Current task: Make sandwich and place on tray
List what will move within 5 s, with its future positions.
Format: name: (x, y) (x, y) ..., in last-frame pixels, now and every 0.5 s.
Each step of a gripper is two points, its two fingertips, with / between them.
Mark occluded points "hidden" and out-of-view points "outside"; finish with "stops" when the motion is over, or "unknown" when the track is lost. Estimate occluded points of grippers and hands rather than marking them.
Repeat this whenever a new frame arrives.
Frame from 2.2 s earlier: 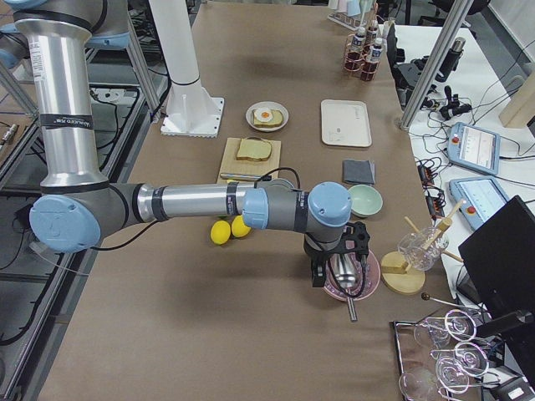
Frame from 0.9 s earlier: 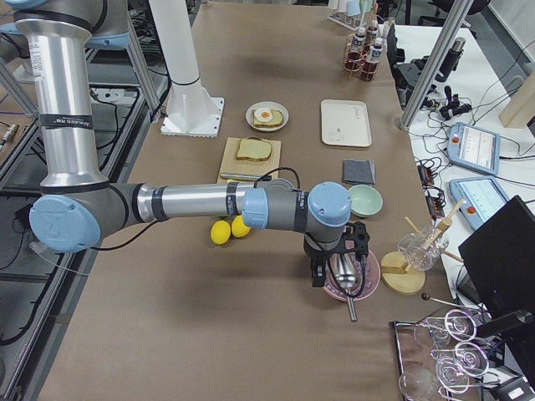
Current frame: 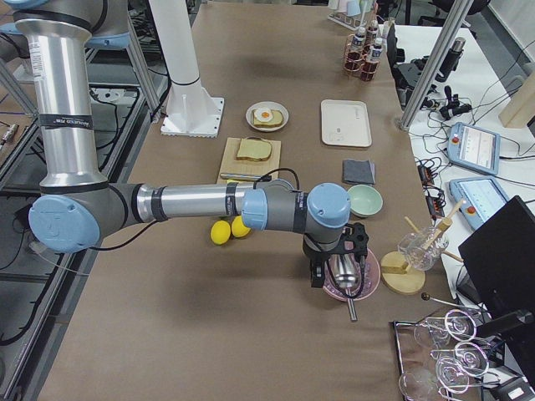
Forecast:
robot's left gripper: outside outside outside outside outside outside outside/(313, 4) (310, 17)/(312, 21) (307, 30)/(310, 34) (302, 43)/(306, 47) (301, 46)/(305, 50)
robot's right gripper: (314, 249)/(315, 280) (313, 250)/(314, 281) (314, 249)/(315, 280) (314, 249)/(315, 280) (314, 249)/(316, 280) (316, 244)/(319, 275) (318, 231)/(323, 260) (323, 200)/(326, 226) (317, 172)/(318, 196) (303, 152)/(304, 174) (286, 139)/(286, 159)

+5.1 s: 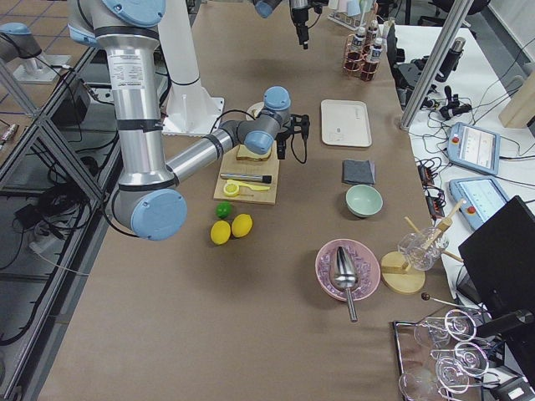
plain bread slice: (254, 150) (254, 150) (254, 150) (254, 150) (254, 150) (254, 150) (254, 150) (255, 148) (255, 145) (257, 140) (261, 130)
robot's right gripper: (283, 139)/(283, 158) (273, 140)/(272, 159) (265, 146)/(265, 163) (258, 149)/(257, 163) (252, 150)/(251, 164) (250, 156)/(249, 166) (250, 156)/(249, 163) (249, 156)/(249, 161) (249, 156)/(249, 157) (252, 144)/(252, 145) (256, 127)/(256, 127)

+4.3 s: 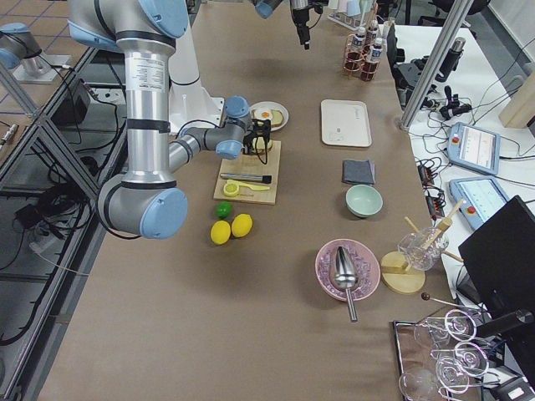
plain bread slice: (256, 144) (259, 134) (263, 124) (266, 116) stops
robot's left gripper: (302, 46)/(306, 50) (302, 46)/(306, 51) (302, 46)/(307, 51) (302, 47)/(307, 52) (303, 47)/(308, 52) (304, 47)/(308, 52) (304, 48)/(309, 53) (304, 48)/(309, 53) (304, 51)/(308, 56) (295, 67)/(299, 71) (281, 84)/(283, 87)
robot's right gripper: (251, 149)/(251, 150) (255, 133)/(255, 133) (259, 119)/(259, 120) (263, 113)/(263, 113) (266, 111)/(266, 112) (265, 115)/(265, 115) (263, 115)/(263, 116) (264, 109)/(263, 119) (271, 101)/(269, 120) (284, 105)/(280, 125) (290, 110)/(286, 130)

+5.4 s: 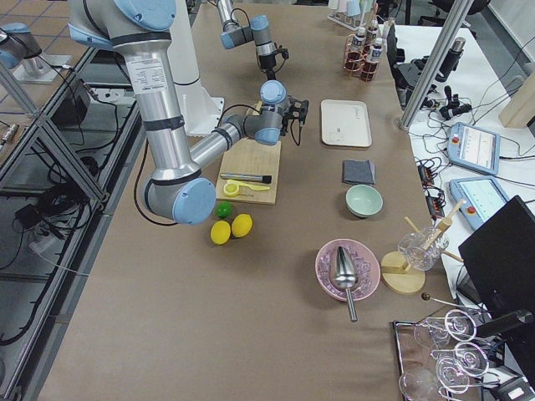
plain bread slice: (267, 115) (267, 115) (267, 115) (267, 115) hidden hidden hidden (332, 101) (341, 108) (348, 112) (352, 114)
round white plate: (267, 116) (267, 116) (267, 116) (267, 116) (272, 113) (289, 111) (306, 109) (324, 106) (336, 114) (343, 118) (347, 120)
bread slice with fried egg: hidden hidden hidden hidden hidden hidden hidden (327, 108) (336, 116) (343, 119) (347, 121)
robot's left gripper: (272, 94)/(274, 97) (269, 100)/(270, 102) (268, 104)/(269, 106) (268, 106)/(268, 106) (271, 103)/(271, 104) (279, 97)/(279, 97) (295, 89)/(295, 89) (314, 93)/(314, 93) (327, 104)/(328, 104) (335, 107)/(335, 107) (335, 108)/(337, 109)
robot's right gripper: (290, 112)/(286, 132) (290, 113)/(285, 133) (290, 114)/(286, 134) (290, 114)/(286, 134) (290, 113)/(286, 133) (289, 113)/(285, 133) (284, 115)/(280, 136) (282, 119)/(278, 140) (285, 121)/(281, 142) stops

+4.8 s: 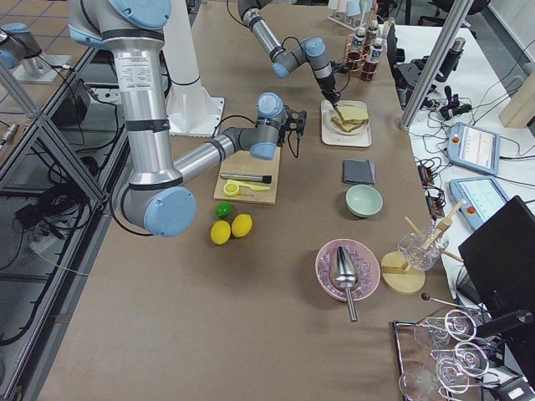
robot's left gripper: (336, 108)/(336, 109) (333, 105)/(340, 108) (334, 96)/(343, 100) (335, 78)/(344, 82) (326, 49)/(332, 53) (323, 18)/(327, 25) outside outside outside stops
robot's right gripper: (287, 121)/(283, 142) (287, 120)/(283, 141) (288, 120)/(284, 141) (297, 119)/(293, 141) (308, 139)/(305, 160) (313, 179)/(315, 200) (310, 229)/(316, 253) (293, 258)/(297, 287) (292, 262)/(294, 292) (296, 259)/(299, 288) (298, 256)/(300, 286)

